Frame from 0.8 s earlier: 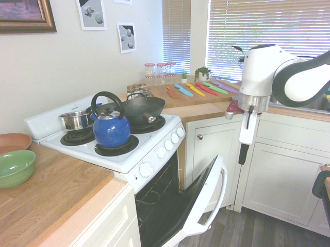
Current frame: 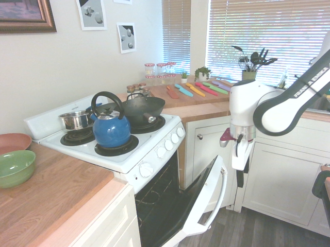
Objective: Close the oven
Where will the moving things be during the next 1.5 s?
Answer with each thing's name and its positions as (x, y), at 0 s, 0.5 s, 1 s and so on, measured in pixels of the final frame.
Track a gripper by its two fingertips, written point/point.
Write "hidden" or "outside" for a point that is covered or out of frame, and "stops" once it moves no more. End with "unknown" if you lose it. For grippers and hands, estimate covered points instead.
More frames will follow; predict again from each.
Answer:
robot gripper: (240, 187)/(246, 173) (224, 201)/(230, 188) (214, 207)/(220, 194) (207, 209)/(213, 196)

